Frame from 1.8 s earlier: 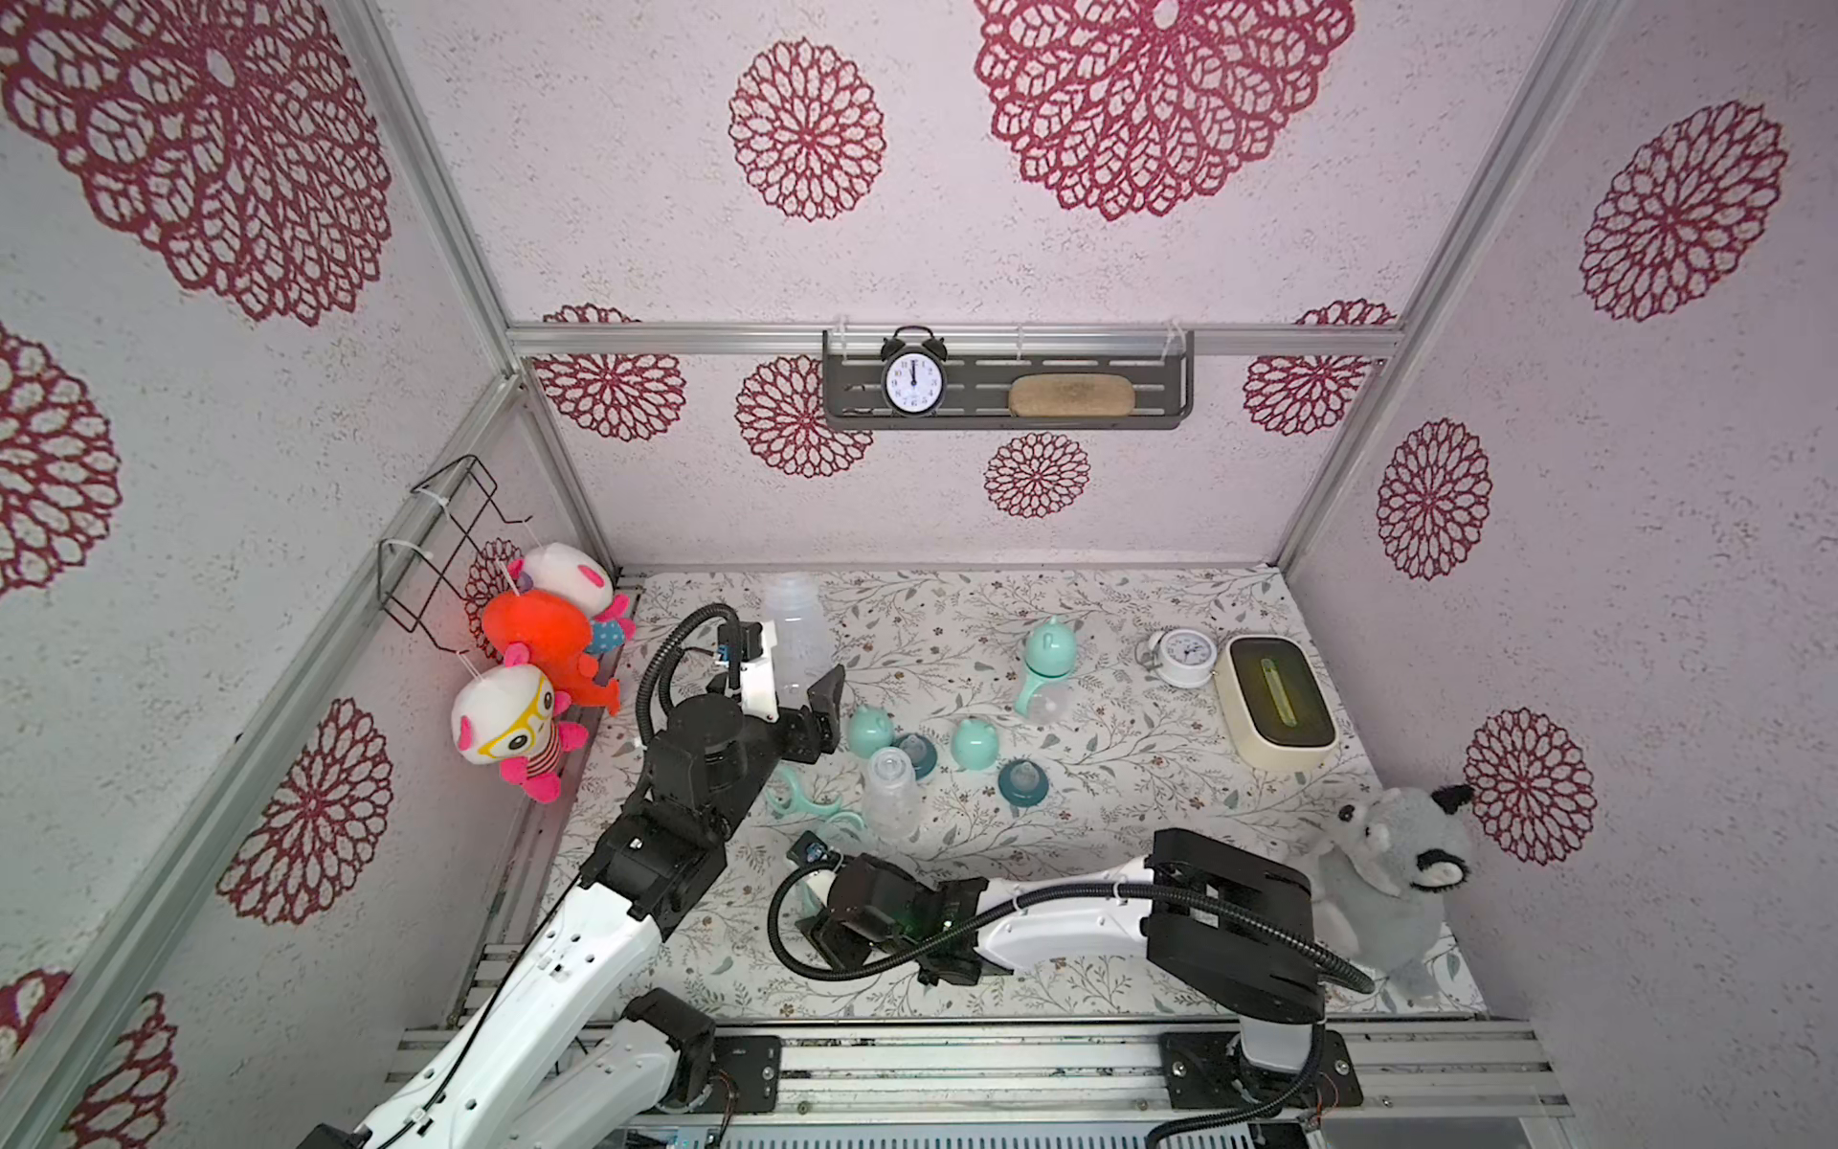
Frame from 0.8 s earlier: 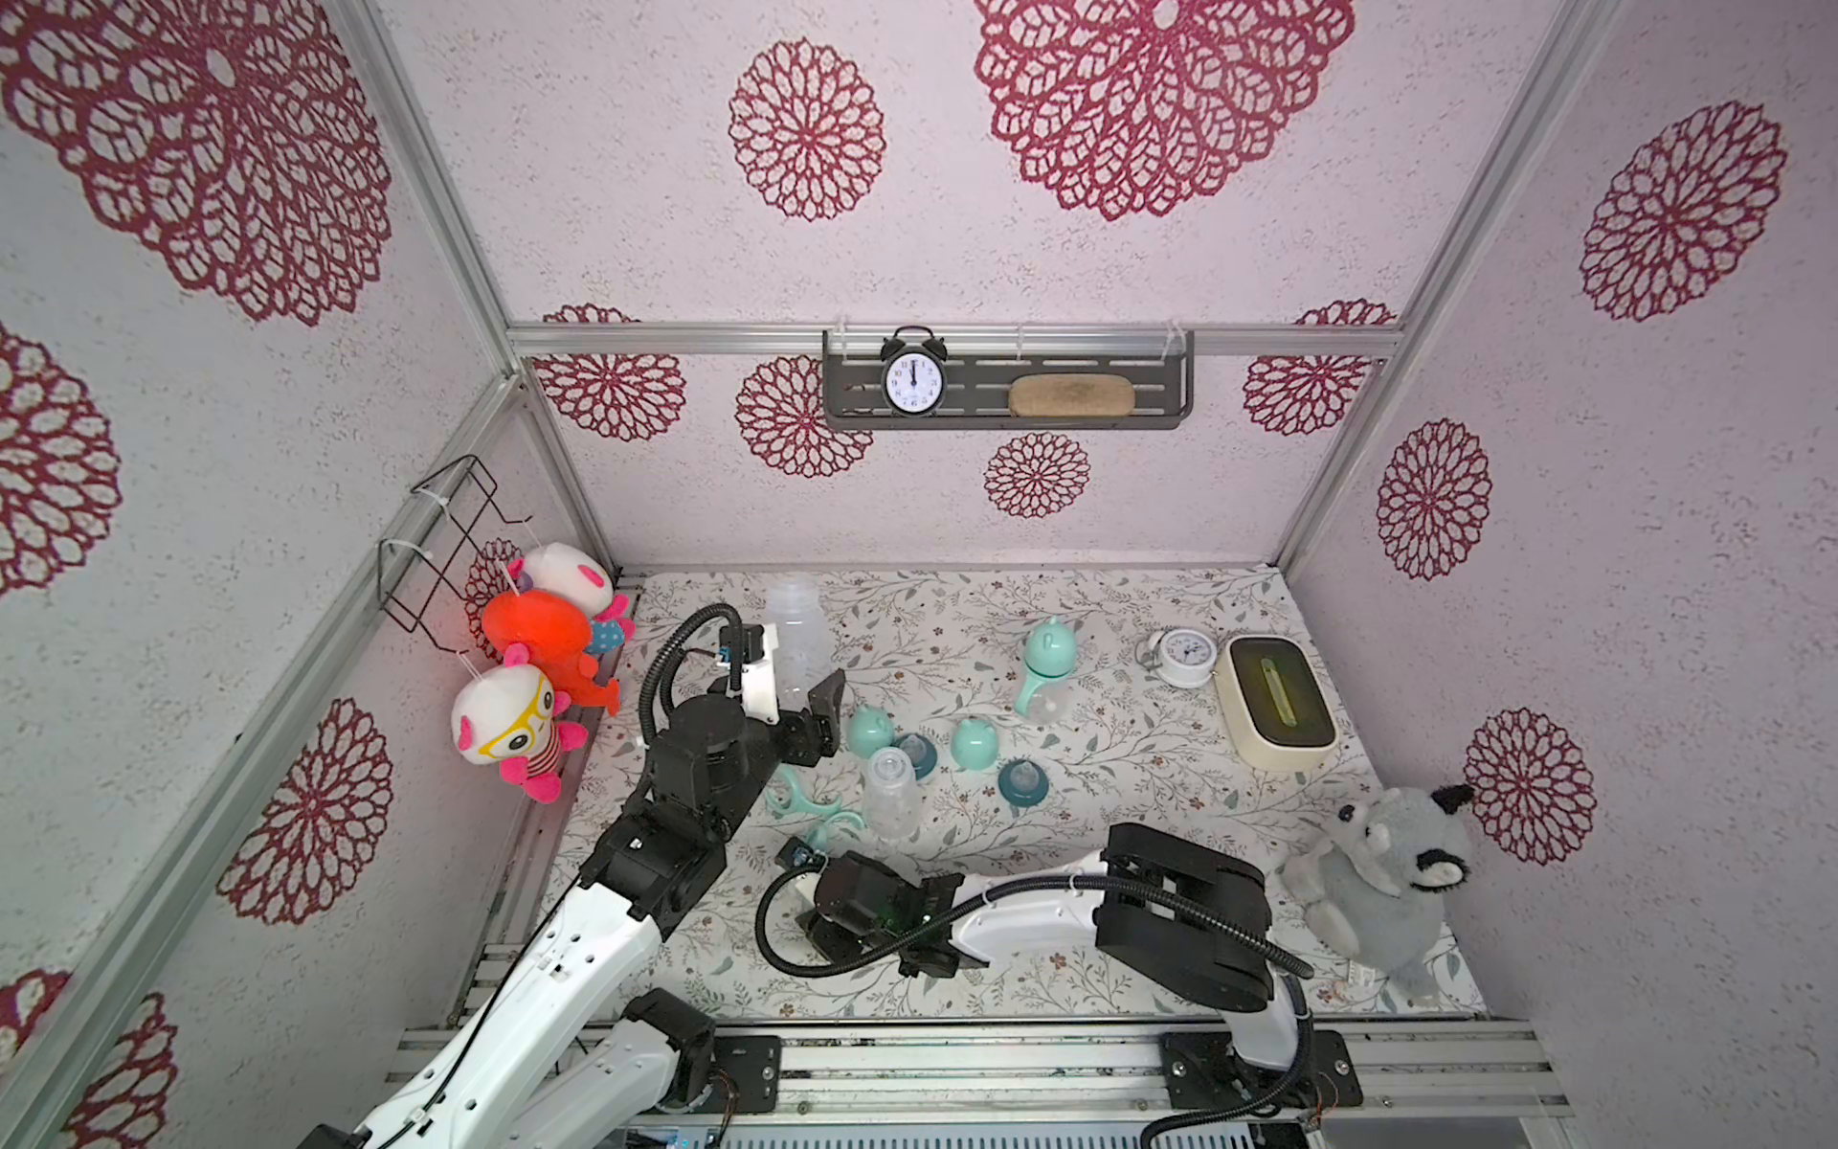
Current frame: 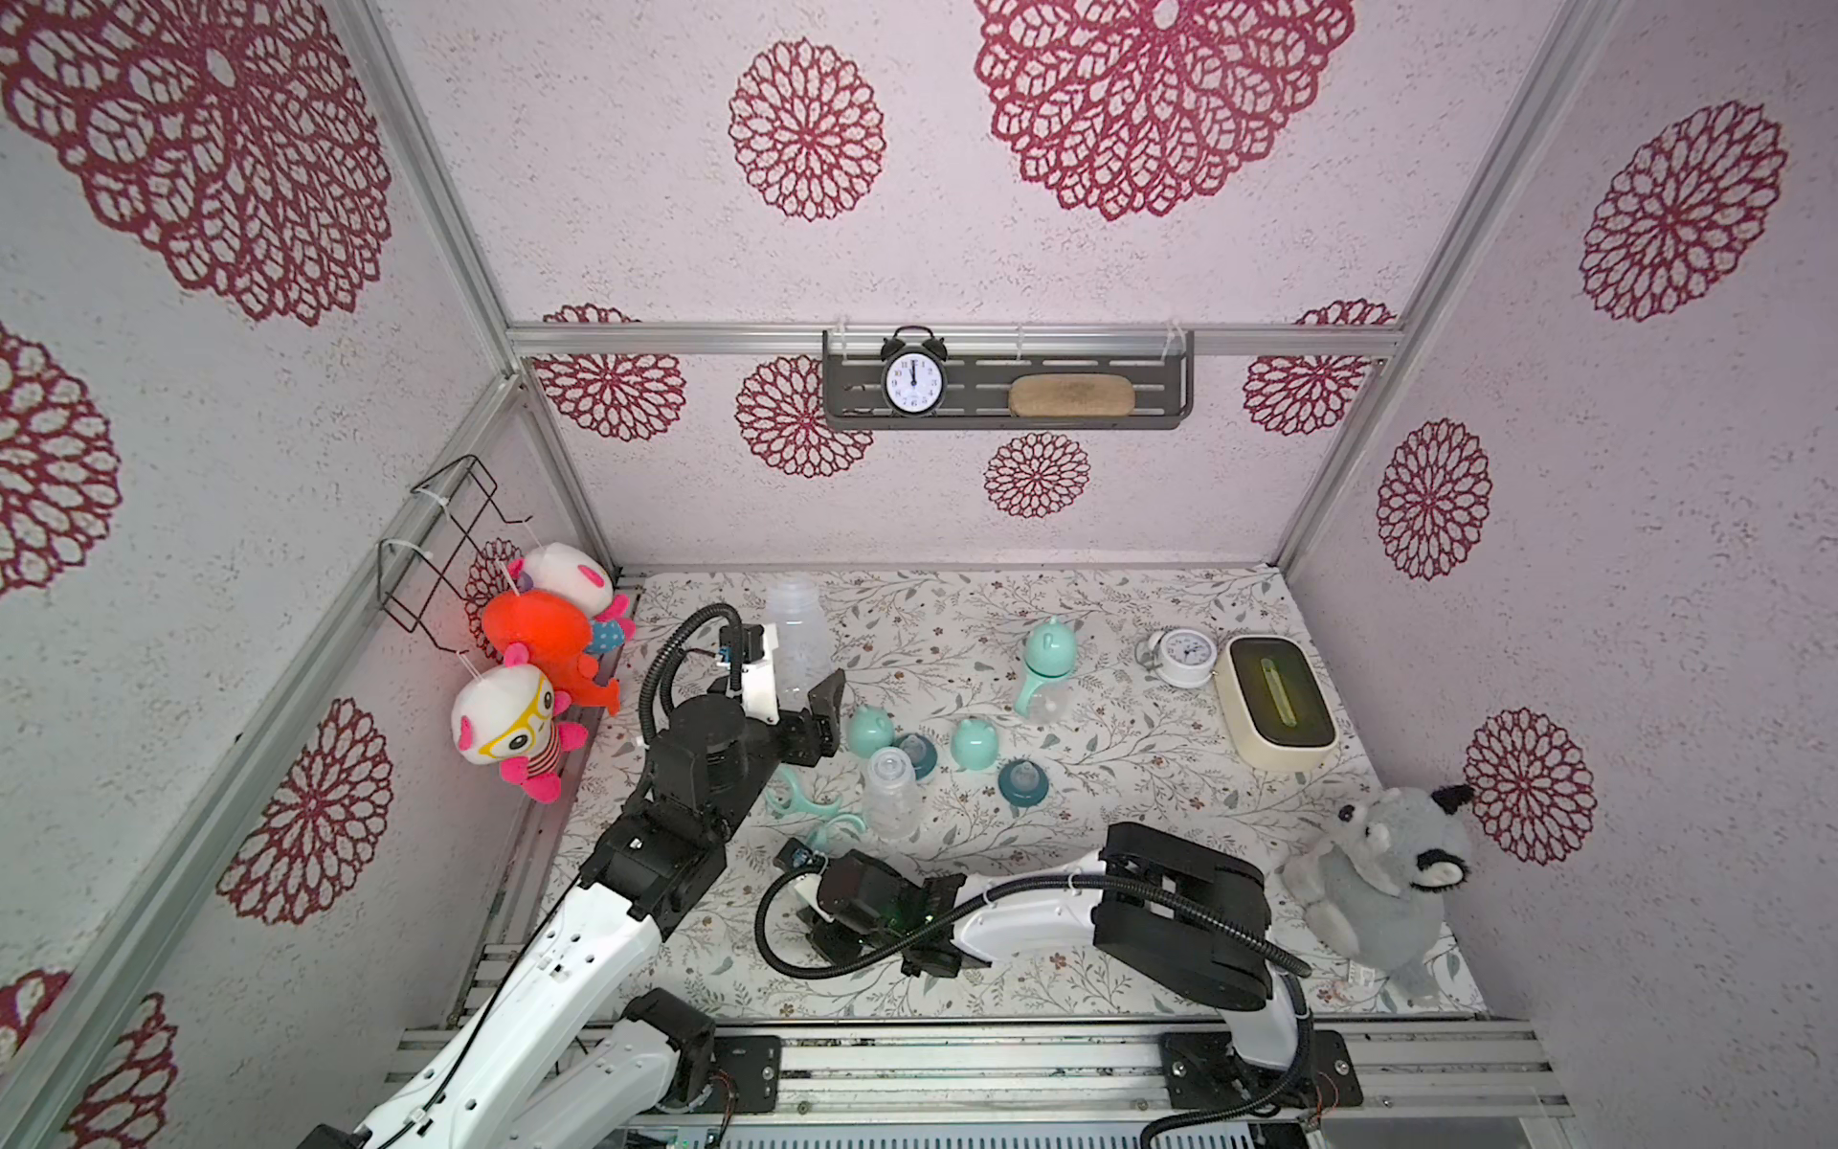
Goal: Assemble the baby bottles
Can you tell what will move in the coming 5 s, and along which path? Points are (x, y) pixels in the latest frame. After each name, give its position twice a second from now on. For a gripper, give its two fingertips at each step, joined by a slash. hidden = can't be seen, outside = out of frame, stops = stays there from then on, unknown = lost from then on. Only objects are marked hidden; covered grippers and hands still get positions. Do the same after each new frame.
clear baby bottle: (801, 641) (801, 641) (801, 641) (794, 639) (777, 633) (770, 628) (794, 630) (847, 662) (891, 691) stops
mint handle ring: (830, 845) (833, 839) (831, 838) (820, 834) (805, 834) (812, 827) (879, 793) (971, 700) (965, 644) (937, 625) (919, 635)
robot's left gripper: (773, 668)/(839, 675) (773, 668)/(839, 675) (773, 668)/(839, 675) (764, 668)/(831, 672) (749, 666)/(816, 667) (737, 658)/(805, 657) (772, 652)/(836, 660) (839, 676)/(891, 703) (883, 692)/(930, 733) (897, 695)/(942, 741) (899, 694)/(944, 741)
robot's right gripper: (801, 914)/(812, 899) (800, 909)/(807, 898) (800, 902)/(805, 893) (790, 905)/(795, 896) (786, 933)/(789, 923) (791, 936)/(795, 924) (861, 882)/(865, 870) (944, 766)/(950, 758) (919, 703)/(924, 695) (891, 683)/(895, 675) (875, 695)/(878, 688)

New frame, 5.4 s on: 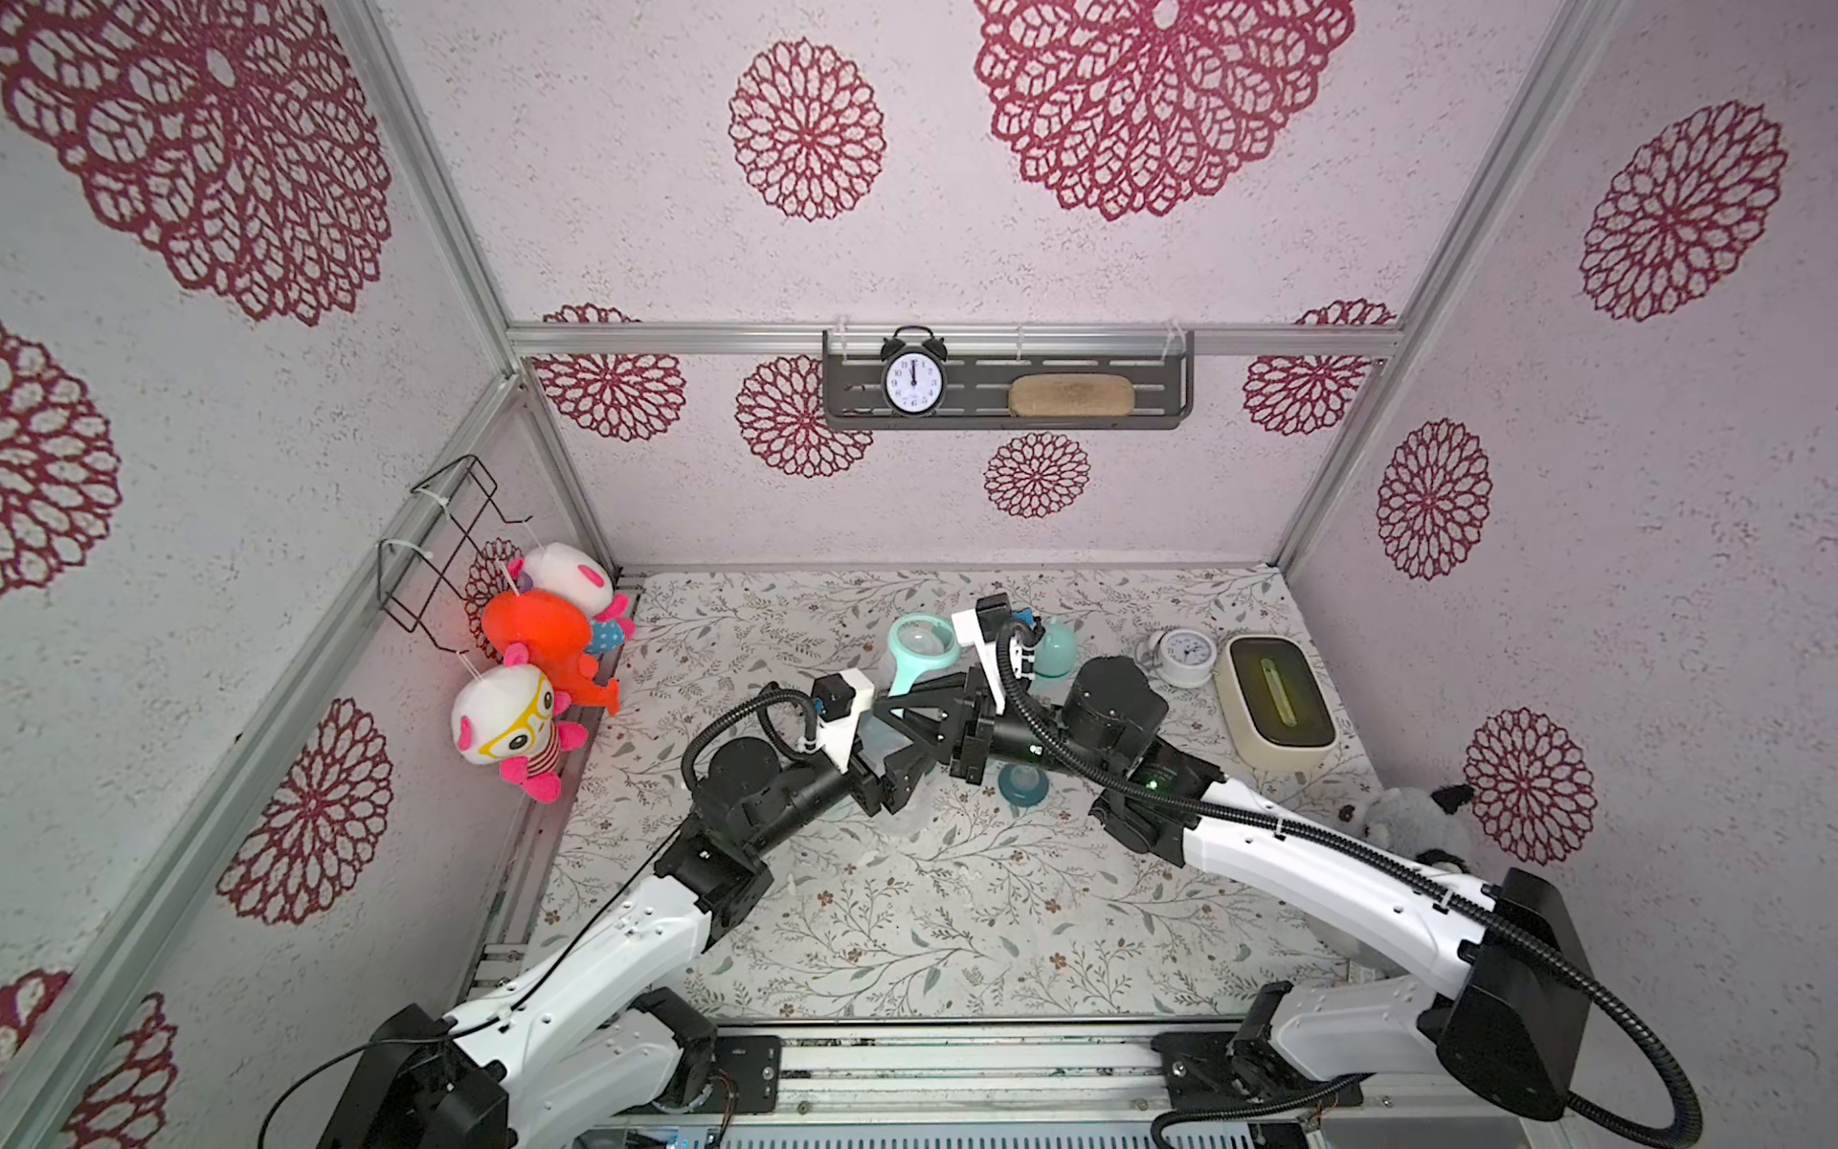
mint handle ring: (919, 646) (910, 655) (910, 661) (904, 661) (891, 661) (872, 661) (864, 666) (885, 687) stops
robot's left gripper: (896, 690)/(942, 735) (897, 689)/(943, 734) (893, 684)/(941, 728) (890, 683)/(939, 726) (882, 681)/(932, 722) (862, 673)/(914, 713) (857, 687)/(906, 728) (879, 708)/(920, 755) stops
robot's right gripper: (876, 704)/(879, 698) (870, 713)/(872, 707) (867, 724)/(869, 718) (862, 737)/(870, 716) (873, 754)/(890, 717) (929, 770)/(959, 729) (968, 789)/(1024, 756) (994, 799)/(1053, 776) stops

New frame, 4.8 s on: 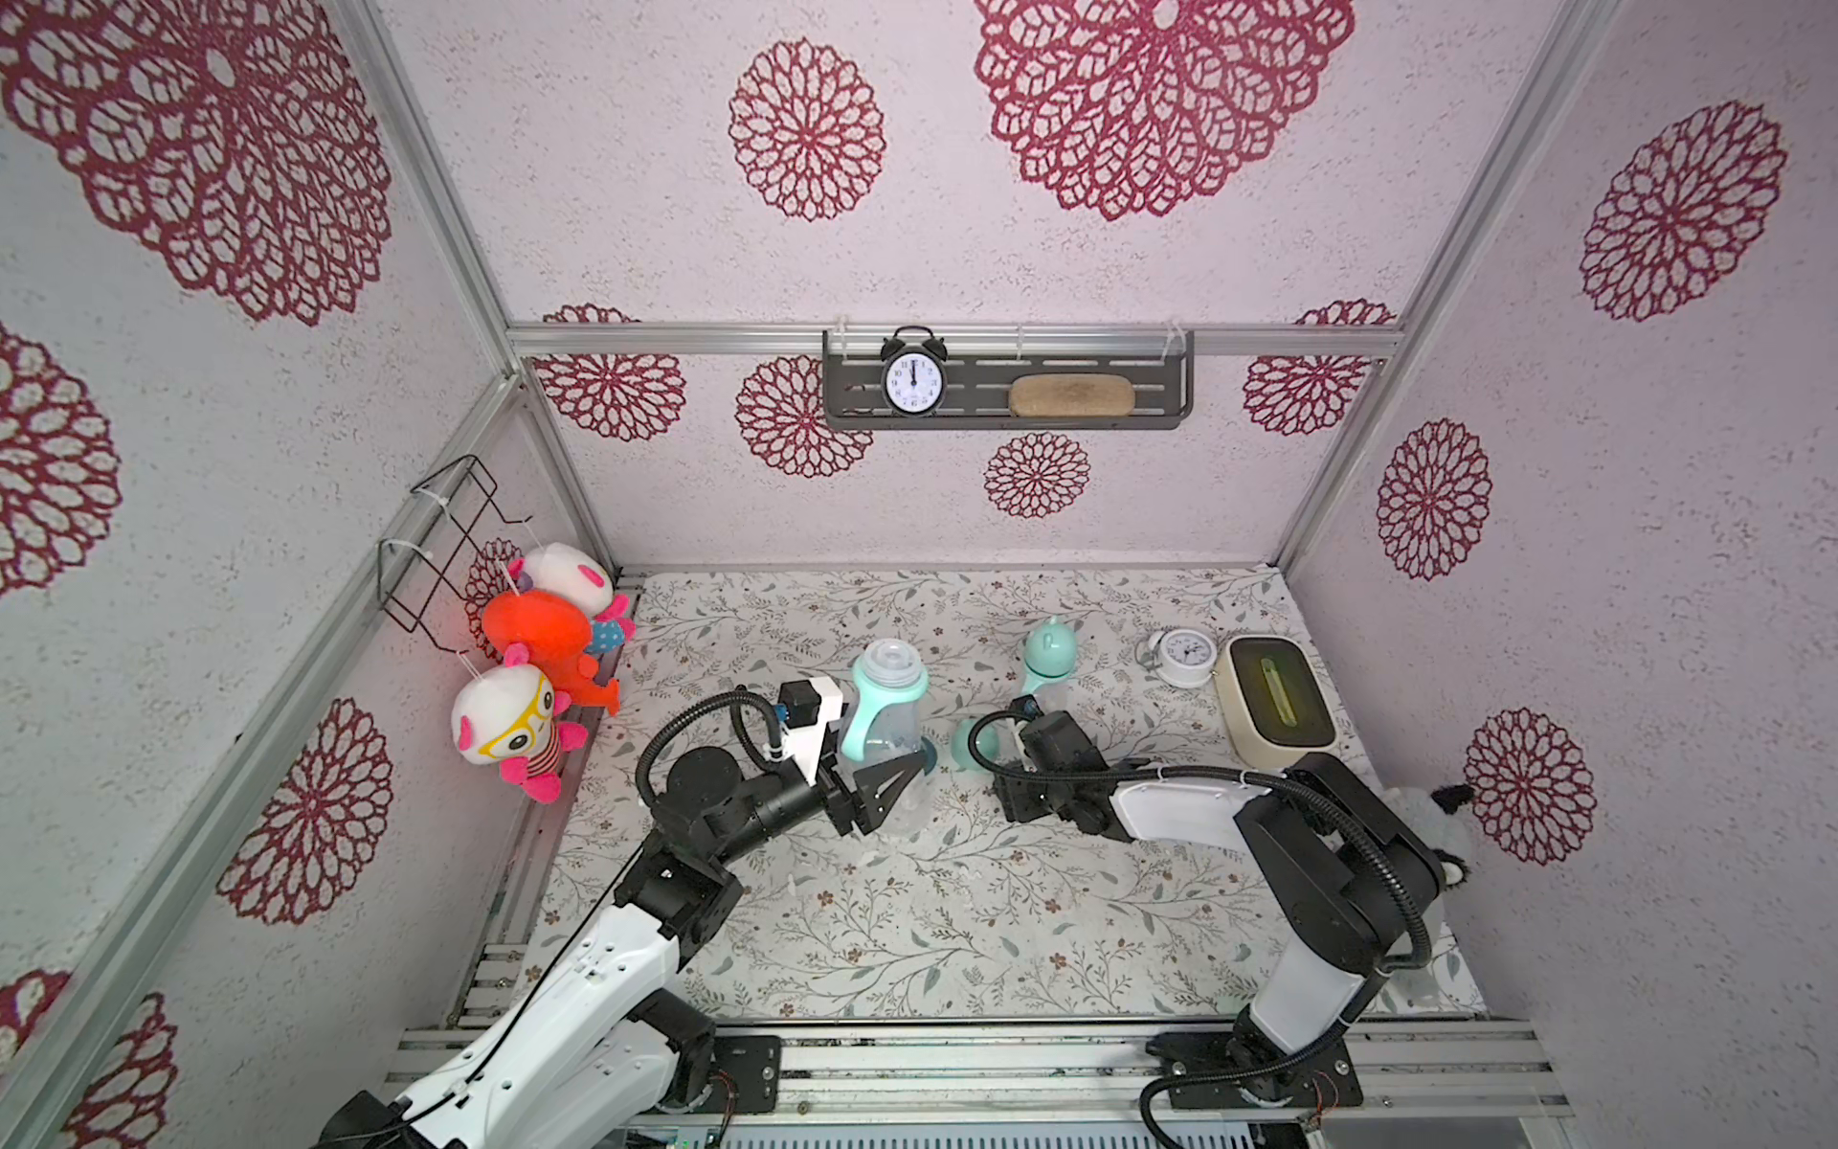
clear baby bottle: (885, 707) (893, 709) (896, 712) (897, 713) (904, 721) (930, 745) (955, 765) (972, 780) (983, 793) (990, 804) (995, 810)
mint handle ring: (887, 684) (895, 686) (899, 689) (900, 690) (908, 700) (938, 726) (967, 748) (989, 764) (1003, 778) (1010, 789) (1015, 795)
blue nipple collar: hidden hidden hidden hidden hidden hidden (1032, 721) (1025, 738) (1028, 755) (1031, 767) (1033, 774)
robot's left gripper: (882, 707)/(922, 755) (892, 714)/(931, 761) (893, 714)/(932, 763) (891, 715)/(930, 763) (897, 720)/(937, 769) (927, 739)/(968, 791) (945, 758)/(984, 812) (960, 776)/(998, 833) (973, 781)/(1011, 840) stops
robot's right gripper: (999, 787)/(1042, 774) (1002, 816)/(1044, 800) (996, 836)/(1043, 815) (998, 837)/(1042, 815) (1009, 835)/(1050, 815) (1014, 758)/(1059, 741) (1016, 722)/(1058, 704) (1000, 747)/(1037, 731) (1006, 766)/(1044, 751) stops

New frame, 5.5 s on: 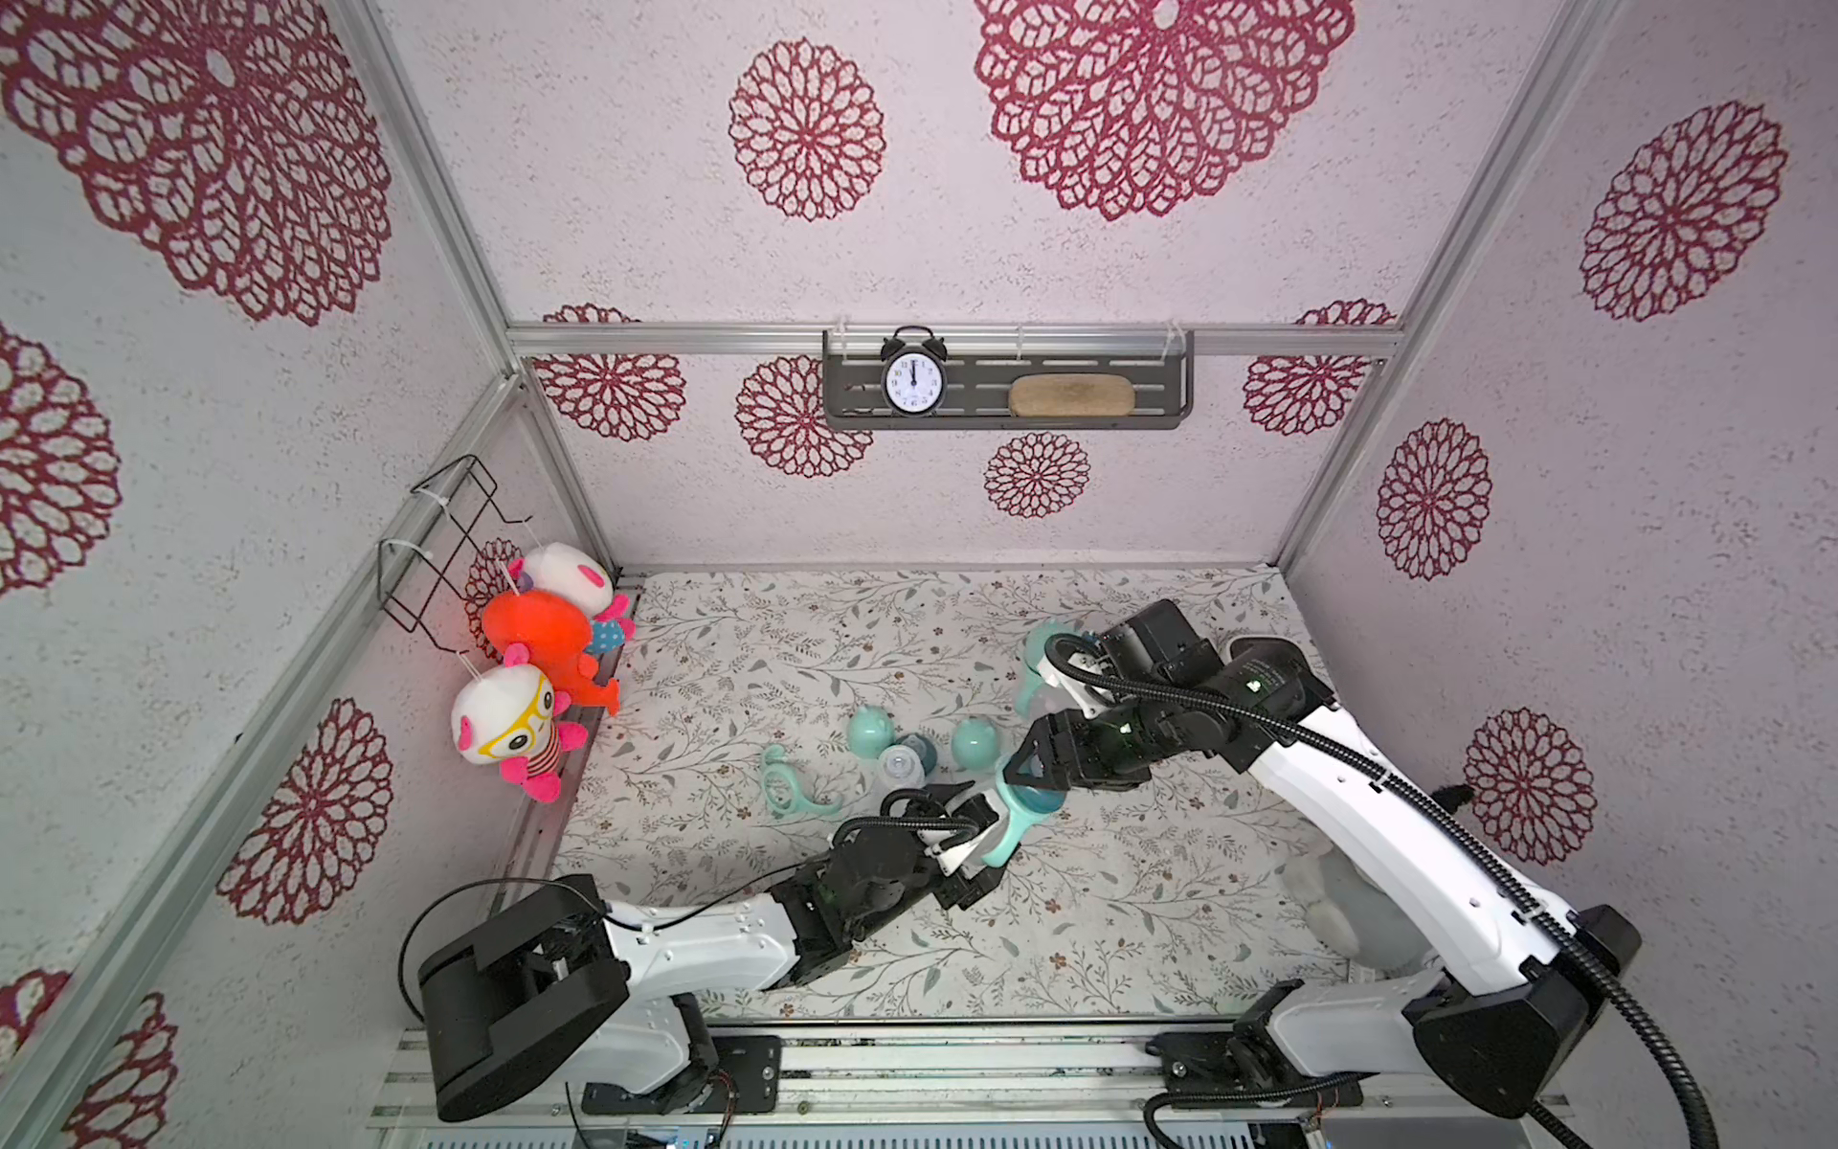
clear baby bottle: (999, 816) (1004, 809) (1005, 816) (996, 812) (998, 810) (1008, 810) (1003, 793) (986, 799) (964, 822) stops
mint handle ring: (1020, 801) (1024, 797) (1025, 805) (1018, 800) (1019, 796) (1028, 796) (1021, 779) (1003, 785) (976, 808) stops
blue nipple collar: (1034, 781) (1039, 777) (1042, 782) (1036, 777) (1036, 773) (1043, 773) (1035, 754) (1018, 759) (989, 784) stops
robot's left gripper: (976, 788)/(1017, 846) (979, 773)/(1024, 829) (986, 789)/(1023, 851) (988, 793)/(1022, 856) (982, 787)/(1021, 846) (985, 780)/(1027, 838) (986, 757)/(1031, 814) (981, 773)/(1021, 833) (944, 811)/(983, 869) (936, 824)/(975, 879) (937, 826)/(978, 881)
robot's right gripper: (1007, 779)/(1050, 781) (1006, 760)/(1054, 780) (1017, 781)/(1068, 777) (1015, 781)/(1058, 767) (1008, 772)/(1056, 767) (1014, 759)/(1068, 777) (999, 746)/(1065, 764) (1027, 778)/(1089, 760) (1012, 834)/(1059, 788) (984, 842)/(1025, 789) (974, 821)/(1015, 774)

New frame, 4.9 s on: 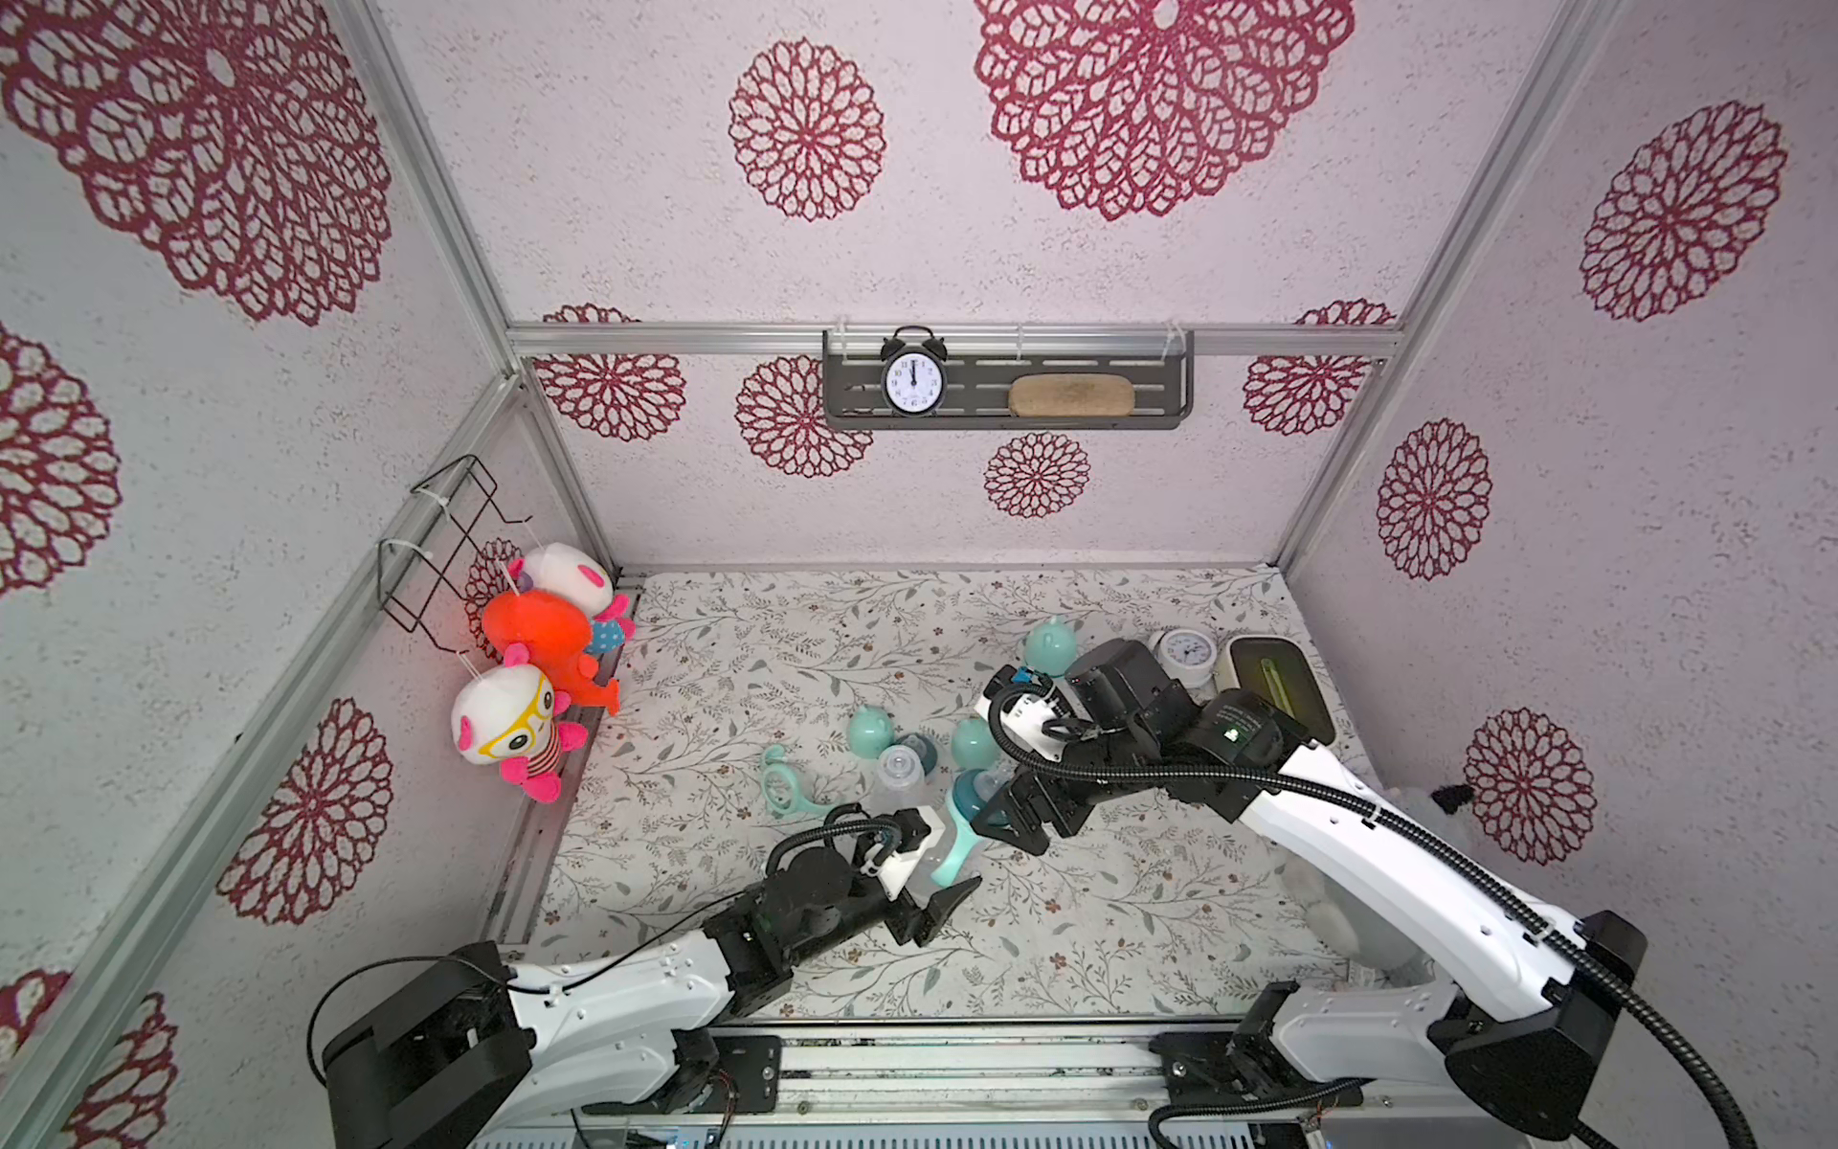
blue nipple collar: (982, 793) (982, 796) (985, 793) (991, 791) (1009, 787) (1015, 781) (1016, 783) (1015, 790) stops
robot's left gripper: (938, 826)/(978, 881) (936, 825)/(976, 880) (938, 823)/(978, 878) (938, 819)/(981, 874) (949, 808)/(994, 862) (961, 796)/(1007, 850) (963, 795)/(1001, 857) (973, 822)/(1003, 888) stops
robot's right gripper: (975, 826)/(1017, 777) (968, 818)/(1007, 776) (968, 816)/(998, 783) (971, 813)/(1000, 787) (984, 787)/(1026, 795) (980, 770)/(1039, 794) (994, 784)/(1051, 755) (998, 821)/(1029, 780) stops

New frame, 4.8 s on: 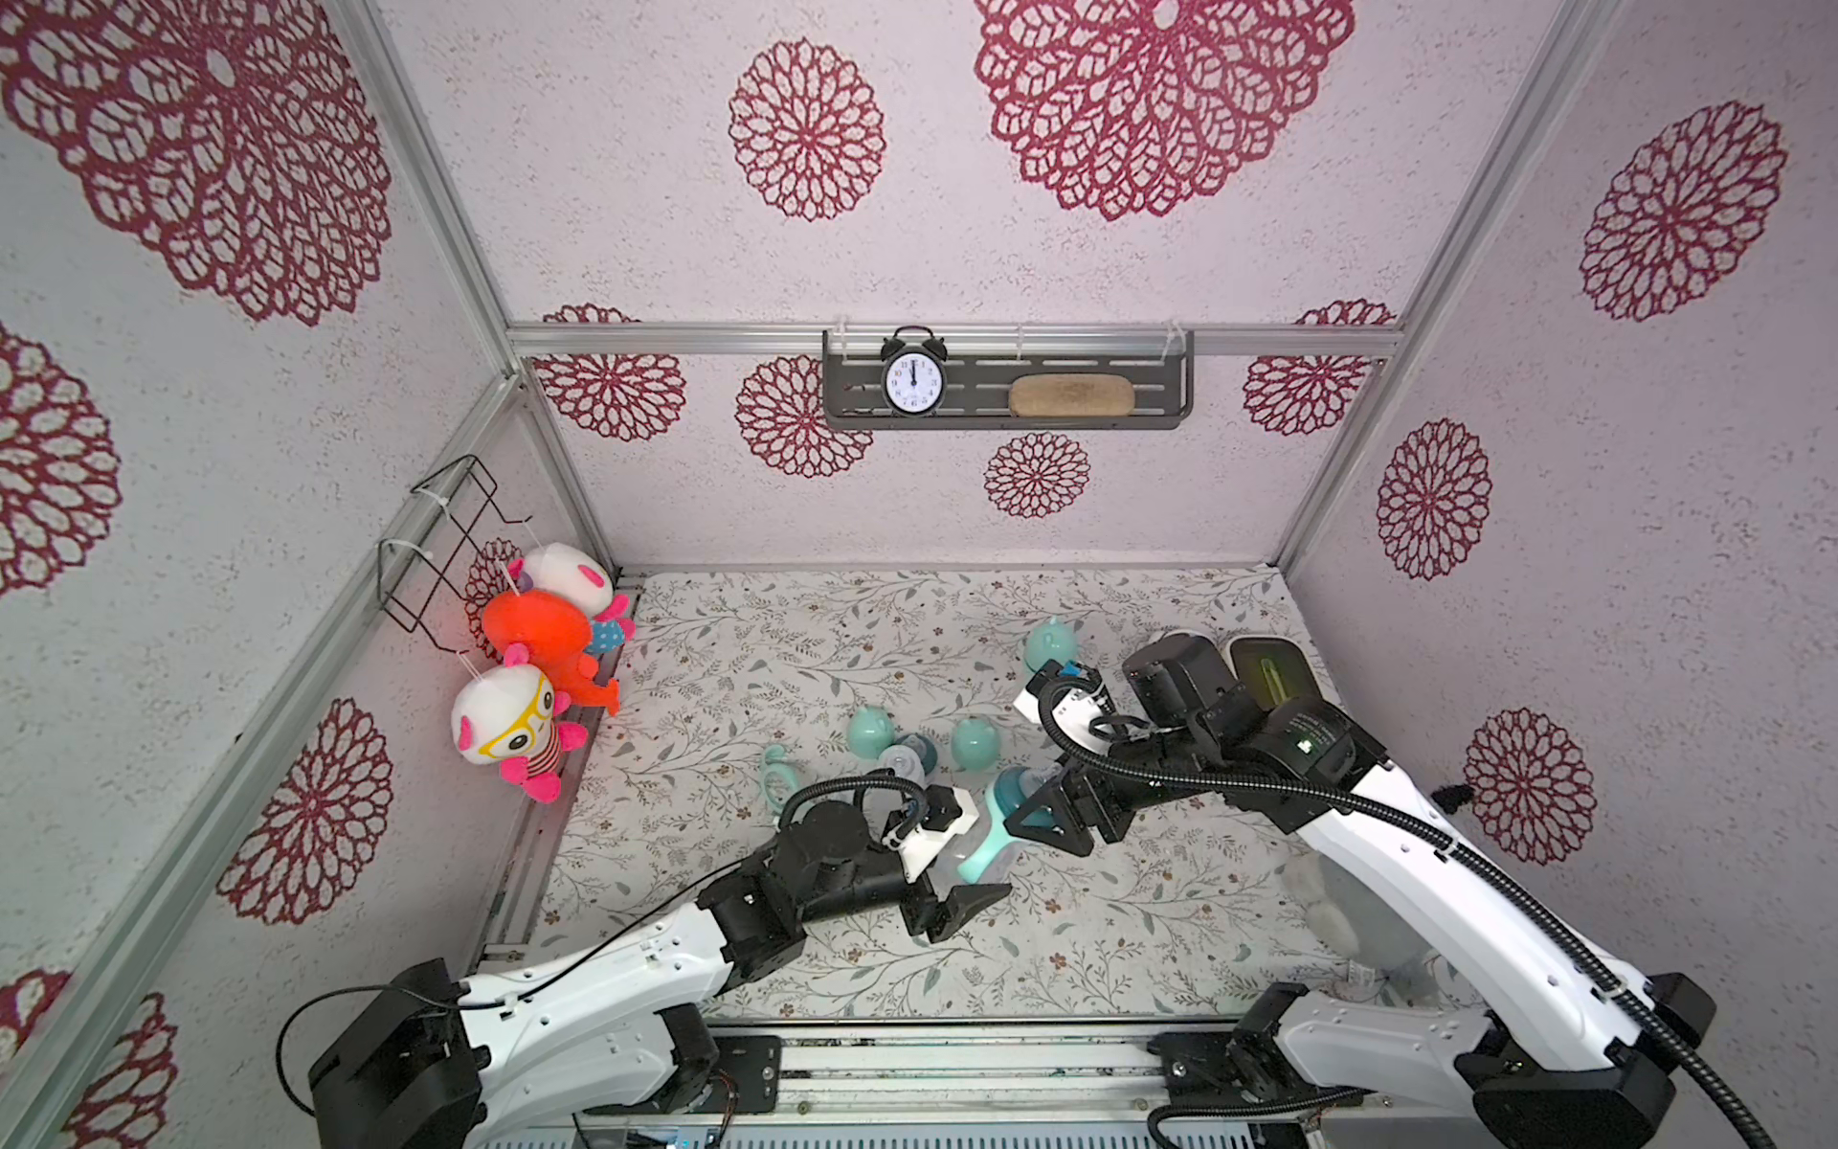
robot's left gripper: (977, 823)/(1007, 888) (979, 826)/(1009, 890) (974, 820)/(1007, 882) (972, 810)/(1010, 872) (972, 806)/(1010, 868) (974, 807)/(1012, 869) (972, 808)/(1012, 869) (977, 810)/(1018, 870) (983, 802)/(1025, 862) stops
robot's right gripper: (1008, 827)/(1037, 788) (1013, 820)/(1040, 785) (1010, 813)/(1038, 782) (1012, 810)/(1049, 785) (1002, 804)/(1043, 780) (1005, 795)/(1041, 776) (1003, 793)/(1041, 782) (1015, 781)/(1057, 794) (1021, 776)/(1069, 797) (1003, 781)/(1063, 803) (1003, 769)/(1056, 795)

